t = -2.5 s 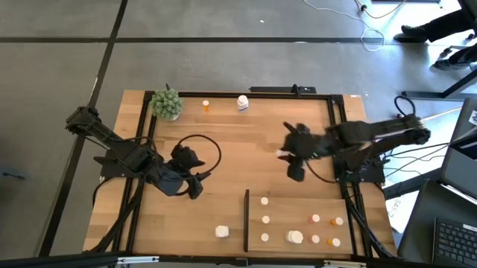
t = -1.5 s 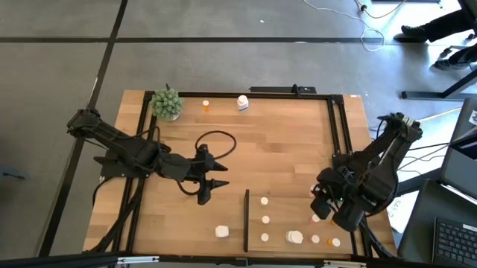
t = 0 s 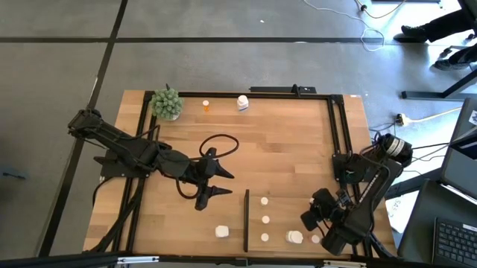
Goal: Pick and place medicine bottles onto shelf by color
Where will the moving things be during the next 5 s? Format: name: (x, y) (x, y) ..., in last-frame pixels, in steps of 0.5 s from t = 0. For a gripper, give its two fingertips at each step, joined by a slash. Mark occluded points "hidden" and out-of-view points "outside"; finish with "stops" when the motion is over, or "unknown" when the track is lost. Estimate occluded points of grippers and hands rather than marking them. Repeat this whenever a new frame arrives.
robot's left gripper: (235, 178)/(233, 192) (235, 178)/(233, 192) (235, 178)/(233, 192) (235, 178)/(233, 192) (235, 178)/(233, 192) (235, 178)/(233, 192) (235, 178)/(233, 192) (234, 178)/(232, 192) (234, 178)/(232, 192) (229, 177)/(228, 190) (212, 209)/(208, 222)
robot's right gripper: (311, 203)/(316, 200) (311, 203)/(316, 199) (310, 203)/(315, 199) (313, 205)/(318, 202) (315, 207)/(322, 203) (314, 206)/(322, 201) (314, 208)/(322, 202) (315, 210)/(324, 204) (308, 213)/(314, 205) (305, 207)/(310, 197) (309, 195)/(312, 183)

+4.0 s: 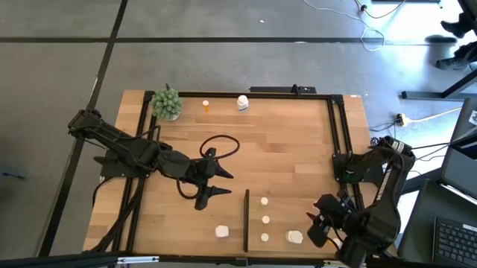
large white medicine bottle: (221, 232) (221, 232) (221, 232) (222, 232) (223, 232) (224, 233) (225, 233) (228, 235) stops
robot's left gripper: (234, 178)/(232, 192) (229, 177)/(228, 190) (212, 209)/(208, 222) (219, 224)/(216, 236) (222, 226)/(220, 238) (222, 227)/(220, 239) (224, 226)/(223, 238) (227, 229)/(226, 241) (228, 229)/(227, 241) stops
robot's right gripper: (308, 213)/(314, 205) (305, 207)/(310, 197) (309, 195)/(312, 183) (301, 183)/(306, 172) stops

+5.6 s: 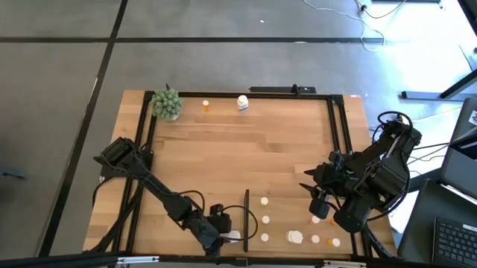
robot's left gripper: (231, 232)/(230, 242) (230, 235)/(230, 242) (226, 235)/(226, 242) (220, 229)/(220, 236) (211, 229)/(215, 234) (210, 228)/(215, 232) (215, 223)/(220, 229) (225, 231)/(231, 244) (231, 229)/(236, 242) stops
robot's right gripper: (300, 184)/(305, 173) (300, 184)/(305, 173) (301, 184)/(305, 173) (301, 185)/(304, 174) (300, 192)/(303, 180) (301, 196)/(303, 184) (300, 197)/(303, 185) stops

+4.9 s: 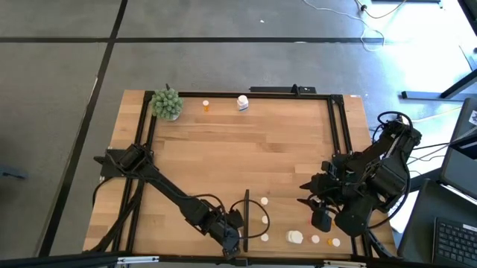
large white medicine bottle: (235, 237) (234, 237) (234, 237) (234, 237) hidden hidden (237, 165) (247, 150) stops
robot's left gripper: (233, 231)/(238, 244) (232, 229)/(237, 242) (234, 228)/(238, 237) (234, 228)/(238, 237) (225, 225)/(229, 234) (213, 207)/(217, 216) (222, 172)/(225, 181) (244, 144)/(247, 153) (244, 141)/(247, 149) (244, 143)/(246, 152) (244, 144)/(246, 153)
robot's right gripper: (298, 200)/(301, 188) (298, 200)/(301, 188) (298, 200)/(301, 188) (298, 200)/(301, 188) (298, 200)/(300, 188) (297, 201)/(299, 189) (296, 202)/(299, 190) (293, 193)/(296, 180) (285, 177)/(289, 165) (274, 174)/(275, 164) (265, 167)/(266, 151)

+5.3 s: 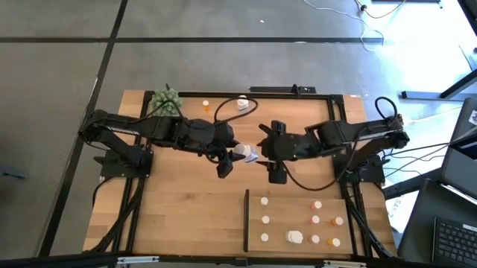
large white medicine bottle: (247, 153) (246, 153) (246, 153) (245, 153) (245, 153) (245, 153) (256, 154) (267, 155) (278, 158) (290, 174) (292, 189)
robot's left gripper: (243, 147)/(246, 156) (243, 147)/(246, 157) (243, 148)/(246, 157) (243, 148)/(245, 157) (243, 149)/(246, 158) (243, 148)/(246, 159) (243, 151)/(244, 163) (241, 148)/(242, 160) (232, 143)/(233, 156) (230, 152)/(230, 165) (230, 154)/(230, 167)
robot's right gripper: (257, 162)/(258, 146) (250, 163)/(250, 147) (246, 166)/(244, 151) (245, 164)/(244, 153) (245, 164)/(244, 154) (245, 164)/(244, 154) (246, 164)/(245, 154) (253, 163)/(252, 152) (276, 165)/(276, 154) (285, 182)/(288, 172) (287, 197)/(290, 188)

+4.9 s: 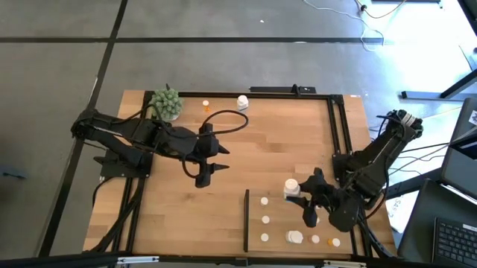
large white medicine bottle: (292, 189) (291, 188) (291, 197) (297, 206) (299, 211) (295, 213) (292, 212) (293, 214) (293, 213) (286, 210) (276, 201)
robot's left gripper: (230, 154)/(230, 167) (230, 154)/(230, 167) (230, 154)/(230, 167) (230, 154)/(230, 167) (230, 154)/(230, 167) (230, 154)/(230, 167) (230, 154)/(230, 167) (230, 154)/(230, 167) (241, 154)/(241, 167) (266, 176)/(265, 188) (271, 187)/(269, 199)
robot's right gripper: (287, 196)/(290, 188) (286, 196)/(289, 187) (282, 202)/(287, 195) (294, 211)/(298, 204) (295, 218)/(297, 211) (289, 219)/(291, 210) (289, 220)/(291, 211) (289, 220)/(291, 212) (289, 220)/(291, 212) (284, 218)/(286, 208) (271, 206)/(273, 197)

